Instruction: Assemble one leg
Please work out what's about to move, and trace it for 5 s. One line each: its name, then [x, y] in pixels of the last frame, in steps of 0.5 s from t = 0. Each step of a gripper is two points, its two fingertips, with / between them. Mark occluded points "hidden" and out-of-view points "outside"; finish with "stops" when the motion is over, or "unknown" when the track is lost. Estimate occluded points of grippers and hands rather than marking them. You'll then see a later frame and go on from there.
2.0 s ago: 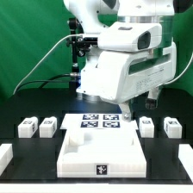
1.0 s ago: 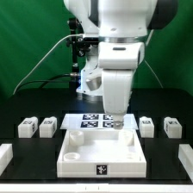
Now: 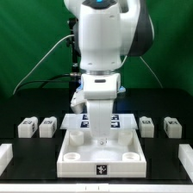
white square tabletop: [102, 153] [102, 153] [97, 155] [97, 155] [122, 161] [140, 164] [146, 164] stops
gripper: [102, 144]/[103, 131] [98, 145]/[99, 133] [98, 140]/[99, 138] [98, 140]/[99, 138] [110, 143]/[110, 141] [136, 151]/[136, 150] [138, 152]/[138, 150] [138, 158]/[136, 145] [138, 159]/[135, 144] [140, 156]/[139, 141] [161, 130]/[176, 120]

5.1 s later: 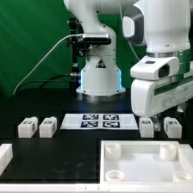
white table leg with tags: [173, 128] [173, 128] [173, 128] [173, 128] [173, 128] [175, 128] [178, 128] [179, 125] [181, 111] [182, 98] [181, 93]
gripper: [162, 129]/[179, 120] [162, 129]/[190, 125] [162, 125]/[190, 123] [168, 120]/outside [167, 121]/outside [165, 127]/[191, 125] [171, 127]/[187, 126] [173, 126]/[185, 126] [173, 126]/[185, 125] [173, 93]/[186, 92] [174, 91]/[189, 89]

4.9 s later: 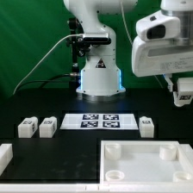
white table leg with tags: [184, 92] [168, 99] [178, 116] [185, 132] [183, 143] [183, 148] [183, 153] [183, 156] stops
gripper: [177, 91]/[191, 89] [158, 97]/[175, 94] [164, 105]/[181, 102] [178, 132]/outside [173, 140]/[190, 138] [171, 145]/[189, 142] [174, 150]/[191, 148] [174, 154]/[191, 153] [163, 157]/outside [162, 157]/outside [158, 144]/outside

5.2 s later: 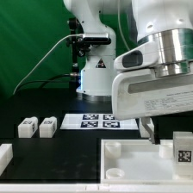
white table leg with tags: [184, 156] [184, 156] [183, 157] [182, 158] [180, 159] [183, 159] [185, 159] [185, 159] [182, 159] [184, 159] [185, 159]
gripper: [160, 144]/outside [164, 153]/outside [171, 157]/outside [173, 157]/[191, 155] [173, 155]/[185, 161] [175, 154]/[181, 161] [172, 146]/outside [160, 155]/outside [171, 155]/outside [173, 153]/[187, 160] [178, 151]/[180, 159]

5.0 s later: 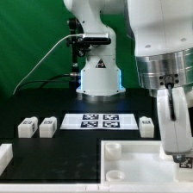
gripper: [178, 151]/[180, 159] [180, 145]/outside [167, 150]/outside [161, 157]/outside [173, 155]/[191, 158] [177, 152]/[182, 159] [176, 148]/[183, 163] [165, 149]/outside [170, 154]/outside [179, 153]/outside [177, 150]/[189, 158]

